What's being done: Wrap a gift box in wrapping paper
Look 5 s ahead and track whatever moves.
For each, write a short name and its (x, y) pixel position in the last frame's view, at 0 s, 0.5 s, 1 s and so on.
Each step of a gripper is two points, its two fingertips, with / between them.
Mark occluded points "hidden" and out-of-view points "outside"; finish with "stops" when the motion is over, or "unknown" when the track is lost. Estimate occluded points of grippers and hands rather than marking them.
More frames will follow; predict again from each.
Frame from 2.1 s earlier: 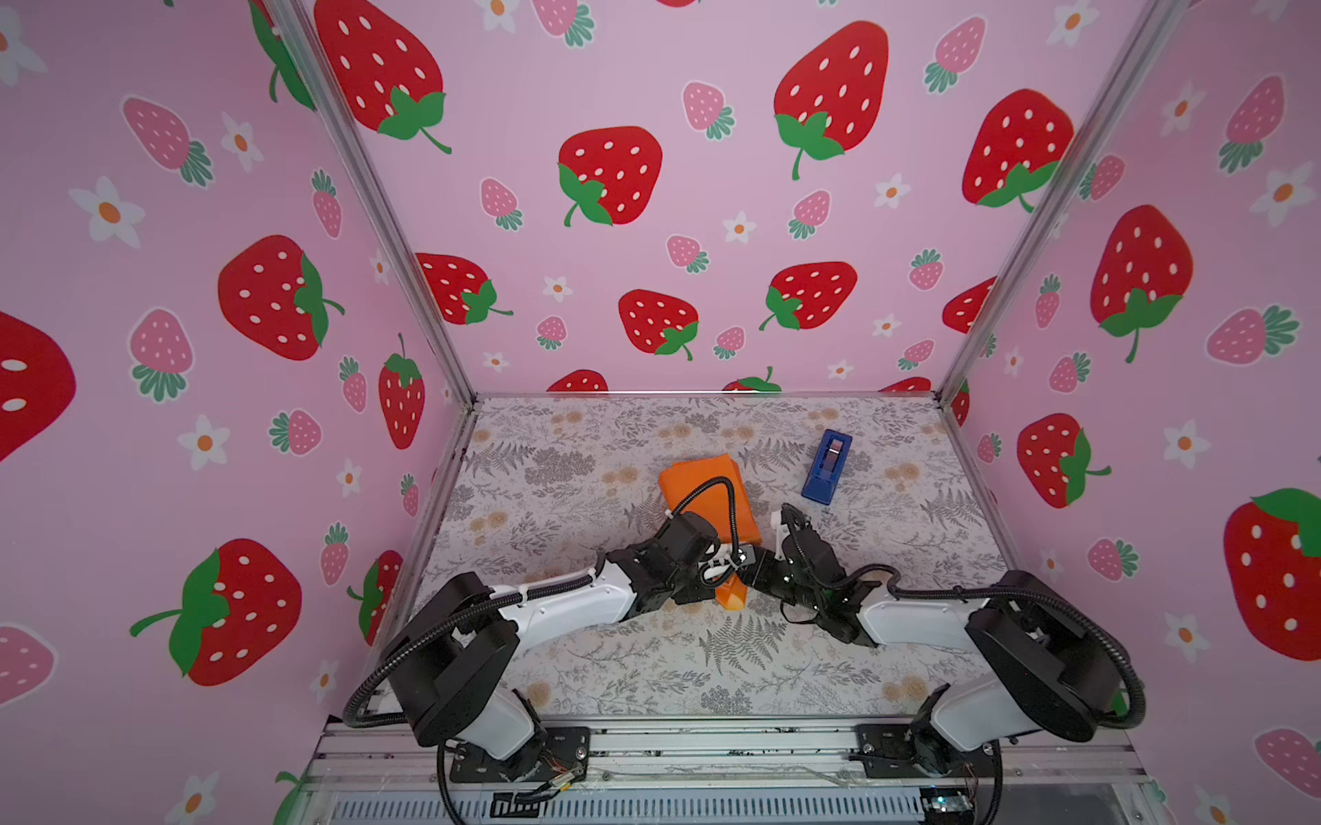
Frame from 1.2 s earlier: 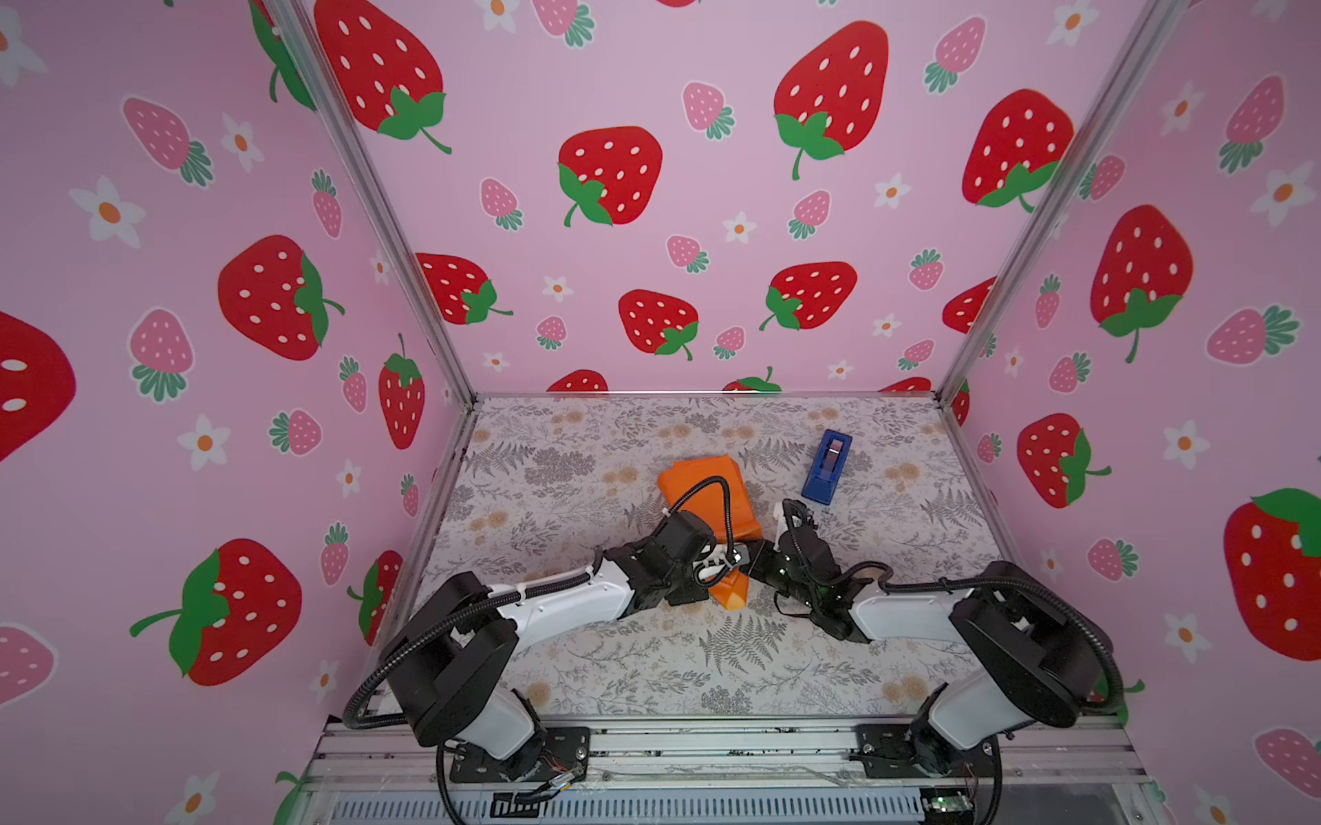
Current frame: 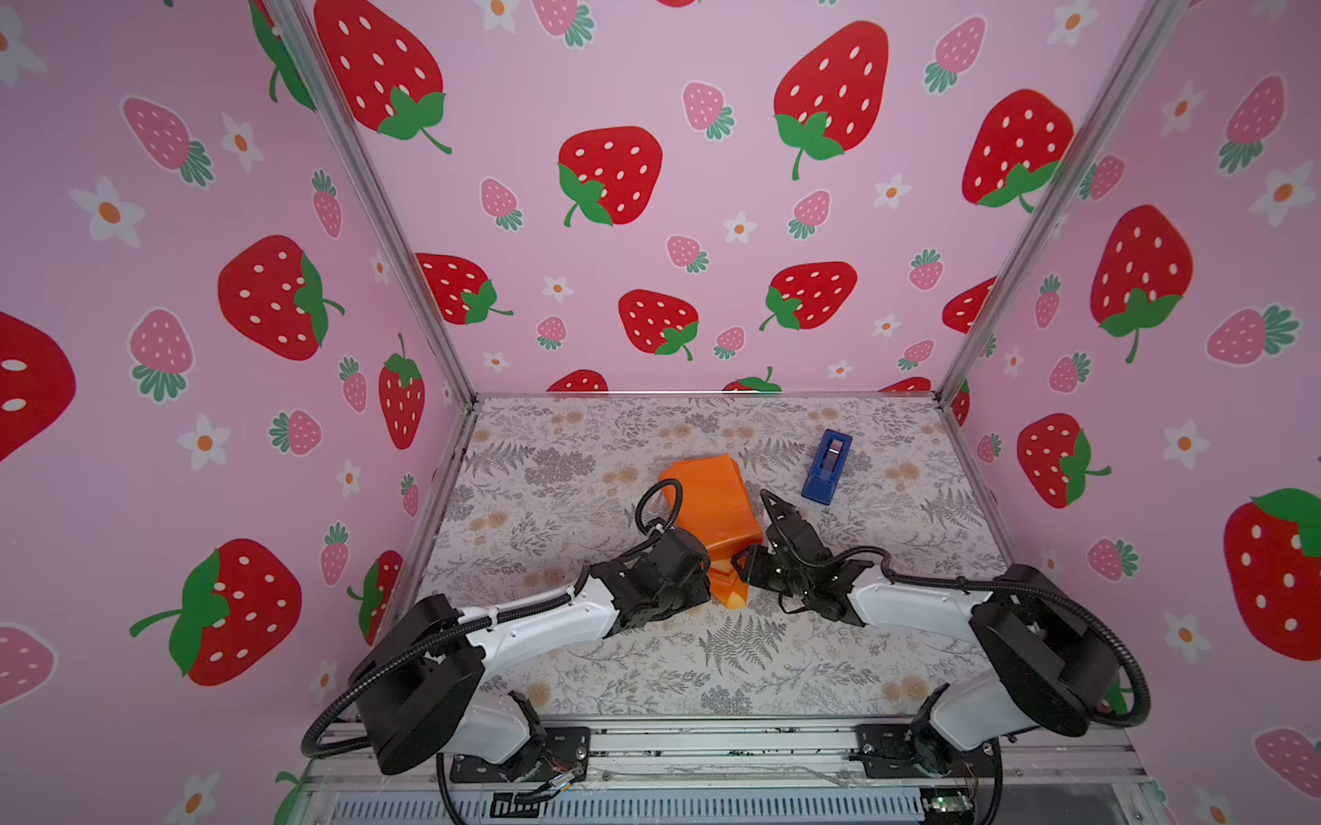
robot's right gripper: (733, 558)/(745, 563) (735, 565)/(736, 565) (728, 569)/(728, 569) (728, 570)/(728, 570) (727, 566)/(727, 566) (723, 554)/(723, 554) (713, 550)/(726, 561) (755, 562)/(764, 568) (733, 584)/(735, 585) (720, 572)/(721, 572) (705, 558)/(705, 558)

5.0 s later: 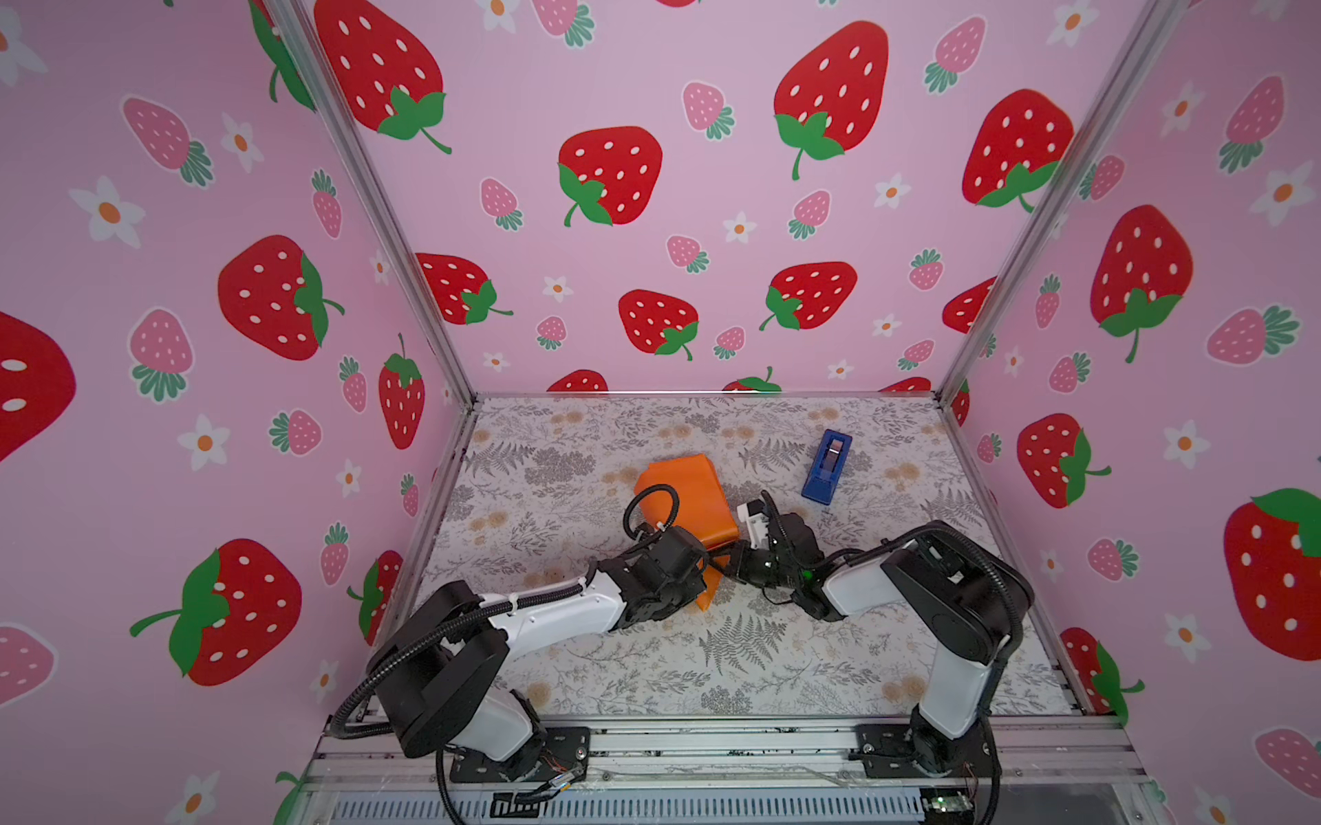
robot's left gripper: (691, 582)/(691, 582) (690, 574)/(690, 574) (689, 568)/(689, 568) (685, 557)/(685, 557) (681, 552)/(681, 552) (680, 552)/(680, 552) (672, 529)/(687, 520) (686, 474)/(688, 473) (683, 509)/(683, 509) (682, 510)/(682, 510) (680, 496)/(695, 503)
robot's right gripper: (705, 558)/(705, 558) (704, 561)/(704, 562) (703, 561)/(704, 561) (702, 561)/(705, 563) (696, 560)/(704, 563) (693, 565)/(695, 566) (693, 561)/(693, 561) (696, 562)/(696, 562) (706, 555)/(706, 555) (701, 531)/(701, 531) (699, 530)/(699, 530)

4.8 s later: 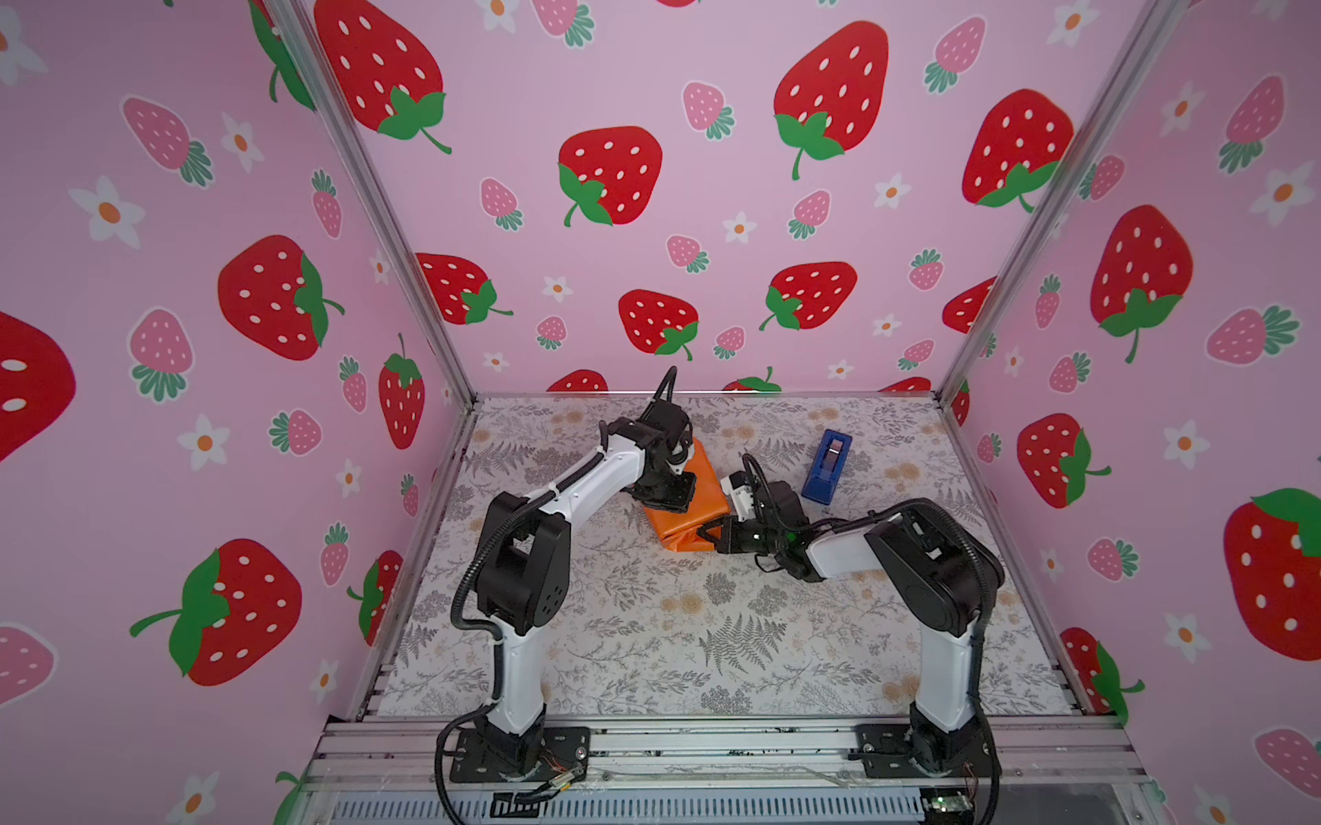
robot's left gripper: (677, 507)/(687, 509) (673, 506)/(698, 529) (653, 506)/(681, 533) (651, 499)/(677, 524) (649, 502)/(674, 526) (646, 503)/(672, 527) (645, 503)/(670, 527) (648, 514)/(673, 538) (654, 537)/(675, 558) (651, 525)/(678, 562) (670, 509)/(692, 556)
robot's right gripper: (699, 530)/(699, 530) (699, 530)/(699, 530) (700, 530)/(700, 530) (705, 528)/(714, 528) (716, 561)/(724, 554) (703, 560)/(710, 553) (705, 559)/(709, 554) (701, 566)/(701, 566) (700, 570)/(700, 570) (703, 563)/(703, 563) (715, 563)/(715, 563)

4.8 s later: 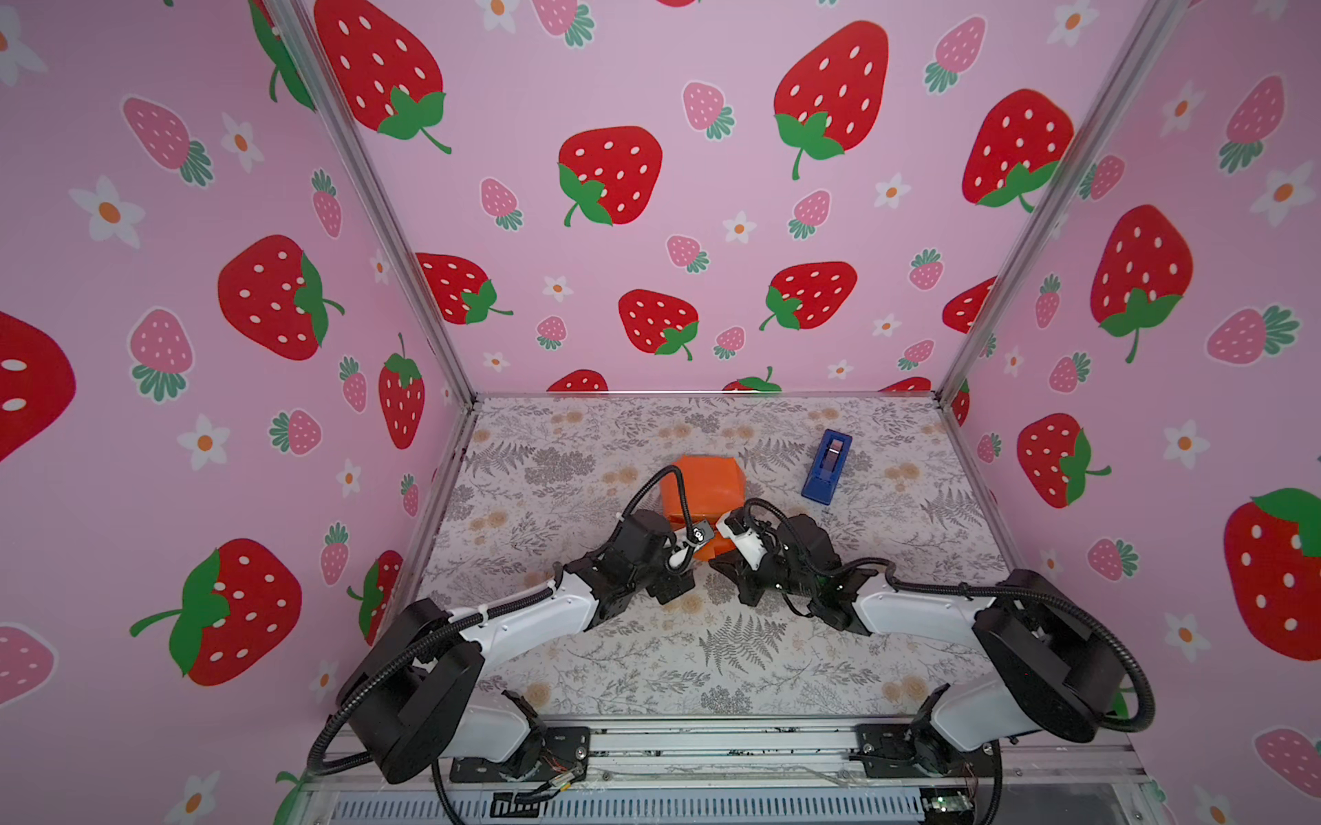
robot's left gripper: (663, 522)/(687, 567) (680, 506)/(697, 556) (698, 515)/(705, 566) (701, 507)/(708, 557) (698, 505)/(705, 549) (696, 515)/(703, 554) (696, 517)/(702, 547) (697, 517)/(703, 542) (686, 512)/(697, 550) (682, 511)/(690, 539) (680, 510)/(689, 537)
robot's right gripper: (711, 561)/(711, 561) (716, 564)/(716, 564) (717, 562)/(717, 562) (716, 560)/(716, 560) (713, 563)/(717, 558) (743, 560)/(755, 552) (731, 567)/(754, 554) (716, 543)/(743, 530) stops

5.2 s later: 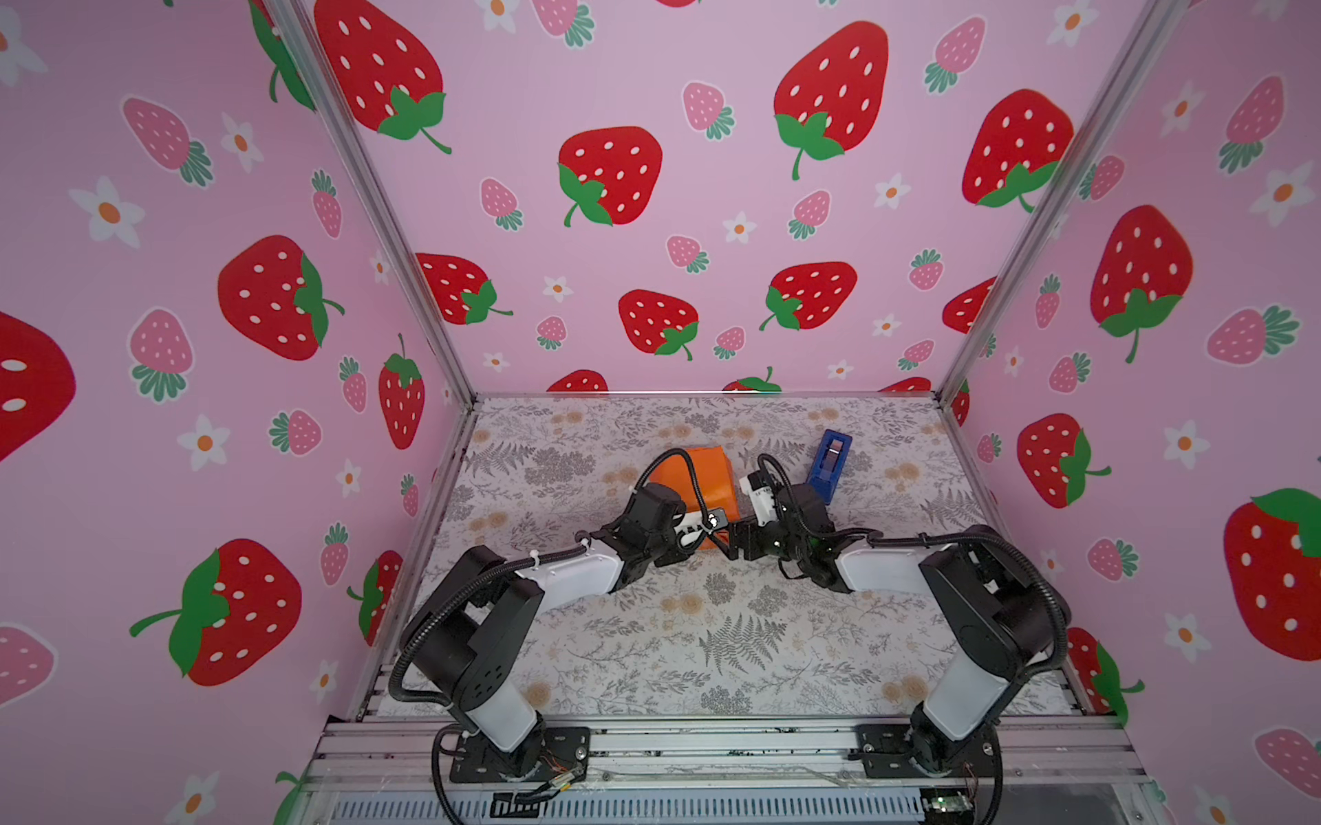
robot's right gripper: (709, 530)/(736, 525) (730, 513)/(756, 516) (818, 475)/(828, 485) (834, 467)/(840, 478) (825, 467)/(829, 475) (820, 469)/(820, 469) (812, 479)/(812, 479) (805, 514)/(805, 514) (823, 533)/(823, 533) (753, 510)/(753, 510) (707, 518)/(707, 518)

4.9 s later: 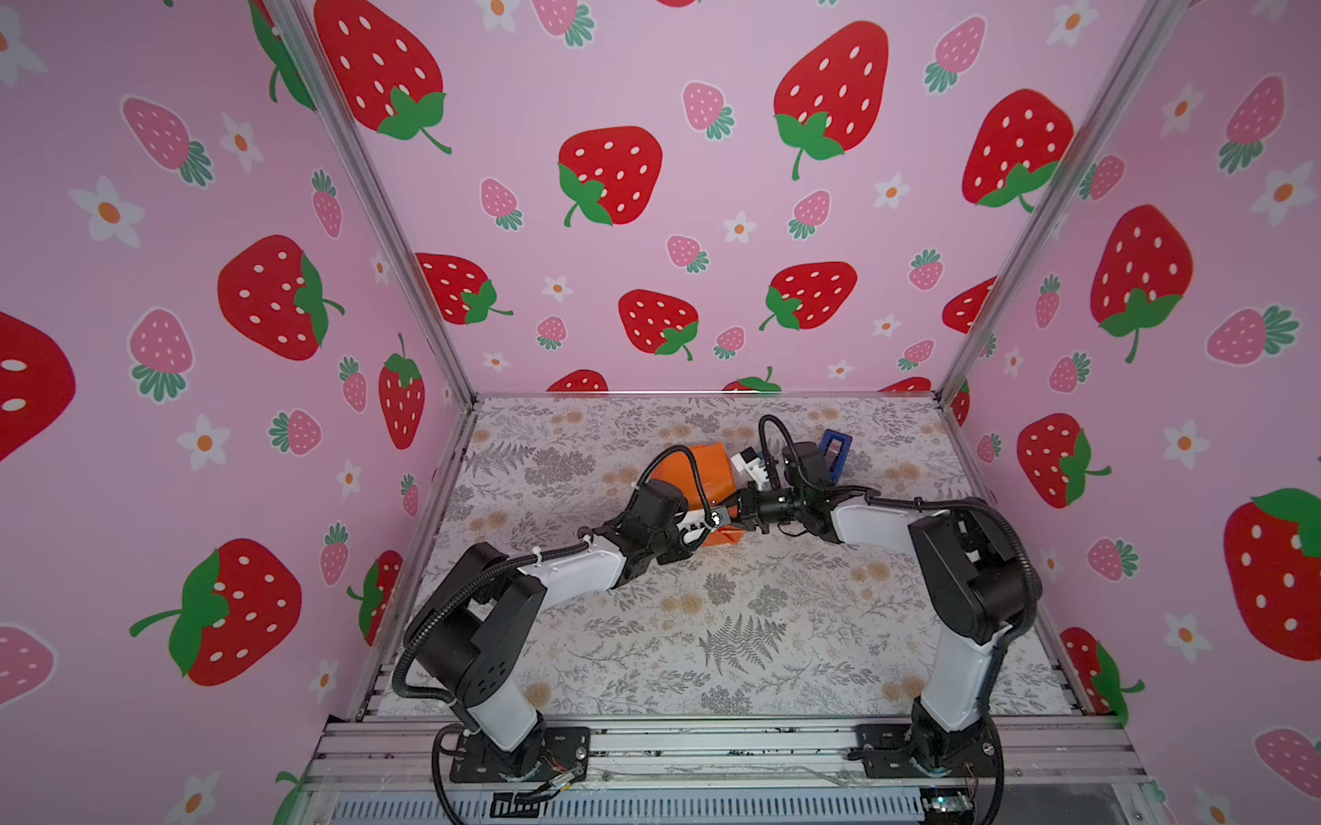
robot's right gripper: (708, 513)/(708, 513) (704, 529)/(704, 529) (704, 531)/(704, 531) (704, 535)/(704, 535) (706, 534)/(706, 534) (704, 533)/(706, 537) (703, 530)/(711, 542) (706, 525)/(715, 536) (706, 528)/(713, 538) (700, 525)/(707, 537) (700, 517)/(706, 528)

